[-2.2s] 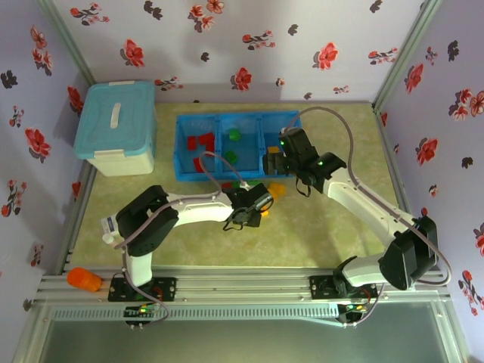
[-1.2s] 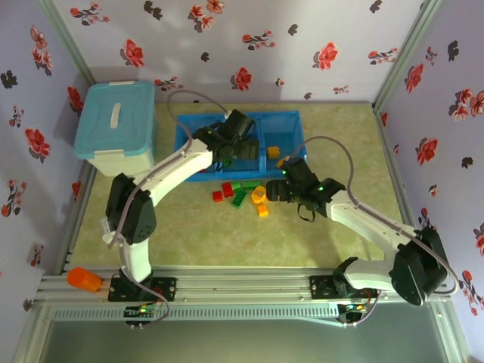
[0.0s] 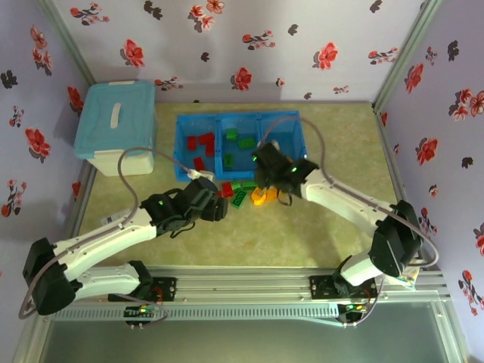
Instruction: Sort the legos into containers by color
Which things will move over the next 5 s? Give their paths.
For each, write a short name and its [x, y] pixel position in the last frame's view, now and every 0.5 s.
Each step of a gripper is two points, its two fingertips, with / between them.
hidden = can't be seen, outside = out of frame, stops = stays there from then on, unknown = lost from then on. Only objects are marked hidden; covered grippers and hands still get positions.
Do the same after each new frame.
small yellow brick: hidden [274, 160] [272, 153] [271, 152] [271, 152] [271, 152] hidden [270, 149] [270, 149] hidden hidden
round yellow brick: [259, 195] [259, 195] hidden hidden hidden [286, 136] [291, 158] [290, 162] hidden hidden [290, 162]
robot's left gripper: [200, 194]/[224, 197] [225, 204]/[247, 210] [249, 189]/[265, 194] [256, 188]/[269, 194] [265, 173]/[275, 176] [269, 125]/[292, 131] [243, 144]/[266, 151] [202, 189]/[224, 192] [196, 194]/[216, 195] [206, 202]/[226, 206] [248, 193]/[270, 201]
robot's right gripper: [261, 169]/[267, 168] [269, 142]/[294, 140] [284, 150]/[310, 149] [291, 164]/[316, 164] [295, 166]/[320, 167] [304, 176]/[329, 181] [281, 191]/[303, 191] [261, 186]/[278, 184] [260, 187]/[265, 186] [268, 145]/[274, 145] [271, 144]/[298, 142]

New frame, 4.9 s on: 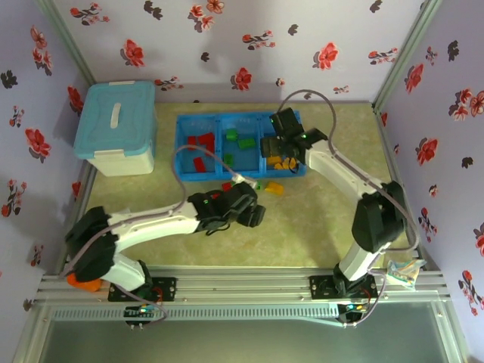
robot's left gripper: [240, 197]/[262, 204] [269, 175]/[290, 184] [271, 178]/[290, 187] [273, 178]/[291, 186] [275, 180]/[291, 188] [271, 180]/[290, 189] [272, 180]/[289, 188] [276, 183]/[289, 190] [276, 185]/[289, 191] [278, 174]/[295, 181] [271, 182]/[290, 189]
robot's right gripper: [268, 141]/[294, 138] [301, 152]/[330, 154] [338, 151]/[369, 162] [336, 155]/[366, 166] [338, 157]/[368, 168] [338, 159]/[367, 170] [338, 159]/[367, 170] [339, 161]/[368, 172] [340, 161]/[370, 173] stops

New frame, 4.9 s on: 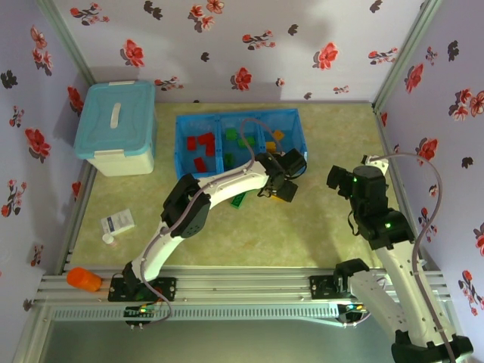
yellow oblong brick: [278, 195] hidden hidden hidden hidden [274, 149] stops
long light green brick: hidden hidden hidden hidden [250, 186] [250, 186] [249, 186] [249, 187] [247, 191] [248, 197] [250, 205]
long dark green brick: [238, 199] [238, 199] [238, 199] [238, 199] [238, 199] [238, 199] [238, 199] [238, 199] [236, 203] [231, 210] [223, 219]
robot's left gripper: [270, 181]/[290, 189] [271, 189]/[289, 196] [276, 187]/[289, 192] [284, 171]/[297, 176] [267, 131]/[293, 139] [228, 151]/[254, 157] [191, 196]/[212, 196] [188, 199]/[208, 199] [189, 200]/[207, 200] [191, 200]/[209, 200] [194, 200]/[211, 200]
robot's right gripper: [341, 164]/[370, 175] [341, 165]/[371, 177] [341, 166]/[370, 178] [346, 167]/[375, 179] [339, 168]/[368, 179] [294, 179]/[320, 182] [257, 176]/[276, 178] [247, 176]/[262, 179] [245, 180]/[256, 183] [243, 183]/[254, 186] [240, 178]/[247, 179]

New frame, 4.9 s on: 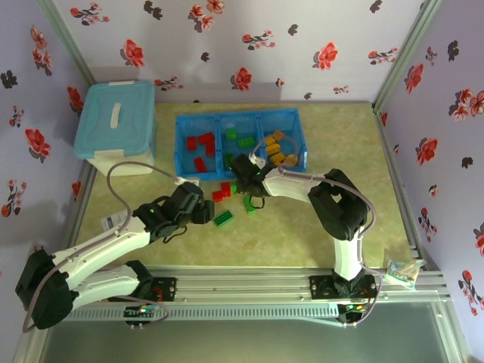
long light green brick: [250, 204] [250, 208] [252, 209] [242, 196] [244, 161] [245, 151] [246, 150] [246, 150] [241, 146] stops
long dark green brick: [223, 219] [221, 222] [221, 222] [221, 222] [221, 222] hidden hidden hidden [248, 157] stops
robot's left gripper: [193, 201]/[211, 200] [195, 202]/[215, 202] [199, 211]/[219, 211] [200, 212]/[220, 213] [205, 223]/[224, 226] [213, 220]/[231, 225] [221, 218]/[230, 220] [232, 165]/[240, 167] [220, 148]/[244, 154] [209, 194]/[227, 197] [213, 192]/[230, 194]
robot's right gripper: [241, 181]/[248, 182] [238, 180]/[252, 181] [239, 201]/[252, 198] [240, 195]/[245, 194] [231, 137]/[250, 135] [246, 153]/[269, 151] [262, 162]/[283, 162] [275, 168]/[295, 170] [275, 177]/[295, 179] [263, 183]/[283, 183] [264, 183]/[284, 183]

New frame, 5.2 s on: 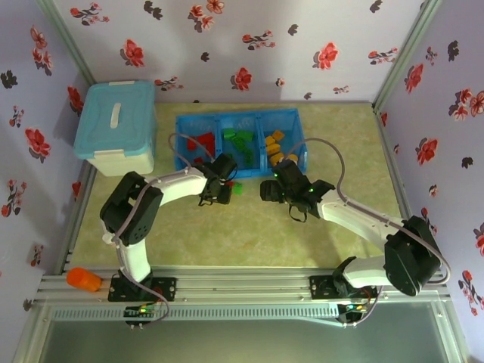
small green brick: [237, 188] [241, 189] [245, 190] [248, 191] [248, 191] [248, 191] [248, 191] hidden hidden hidden [246, 140]
red oblong brick: [229, 188] [231, 187] [233, 187] [235, 187] [221, 178] [207, 170] [194, 162] [192, 164] [191, 166] stops
robot's left gripper: [215, 191]/[226, 192] [206, 184]/[214, 185] [183, 146]/[208, 145] [214, 182]/[231, 185] [227, 180]/[244, 183] [229, 180]/[236, 181] [178, 145]/[194, 143] [156, 155]/[184, 150] [148, 181]/[175, 174] [138, 187]/[166, 179] [119, 188]/[149, 178]
robot's right gripper: [264, 183]/[284, 184] [265, 184]/[284, 184] [260, 186]/[281, 186] [259, 184]/[279, 184] [264, 182]/[284, 183] [266, 185]/[286, 187] [253, 180]/[273, 181] [239, 183]/[254, 182] [237, 183]/[243, 182] [228, 124]/[252, 122] [286, 132]/[316, 132]

